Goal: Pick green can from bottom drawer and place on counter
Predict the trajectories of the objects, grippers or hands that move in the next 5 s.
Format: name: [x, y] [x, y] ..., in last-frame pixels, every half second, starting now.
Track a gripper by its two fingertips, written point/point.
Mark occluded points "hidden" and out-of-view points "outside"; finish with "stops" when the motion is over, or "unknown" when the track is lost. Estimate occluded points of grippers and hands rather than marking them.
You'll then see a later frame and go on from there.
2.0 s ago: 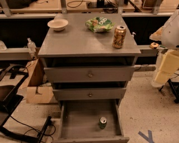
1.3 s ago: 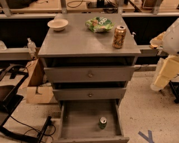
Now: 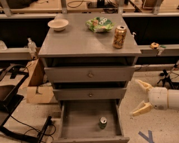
robot gripper with yellow fingers: [136, 80]/[131, 115] [132, 84]/[129, 118] [125, 88]/[122, 120] [116, 94]/[113, 123] [112, 98]/[111, 127] [109, 103]/[108, 130] [102, 108]/[102, 134] [96, 112]/[99, 137] [96, 113]/[99, 137] [96, 111]/[99, 137] [97, 109]/[100, 135]

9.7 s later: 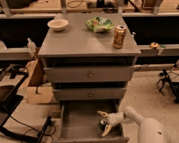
green can: [102, 124] [102, 124] [102, 124] [102, 124] [102, 125] [101, 125] [101, 122] [103, 117] [104, 112] [106, 107] [107, 98]
robot gripper with yellow fingers: [98, 112]/[102, 136] [97, 111]/[102, 135] [96, 112]/[101, 134] [95, 114]/[100, 133] [95, 117]/[99, 132] [95, 119]/[98, 131] [95, 116]/[98, 126] [96, 111]/[98, 119] [98, 105]/[99, 113] [100, 98]/[100, 107] [102, 87]/[101, 97]

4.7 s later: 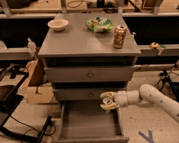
green can: [106, 105] [108, 94] [110, 82] [112, 67] [109, 47] [105, 41] [98, 34] [88, 29] [76, 27] [68, 27] [62, 32]
robot gripper with yellow fingers: [100, 96]/[100, 106] [103, 83]/[102, 92] [105, 70]/[103, 79] [107, 53]/[104, 62] [103, 33]/[99, 40] [98, 26]/[94, 33] [92, 20]/[88, 26] [82, 16]/[78, 21] [71, 15]/[67, 20] [62, 14]/[58, 19] [56, 18]/[52, 24]

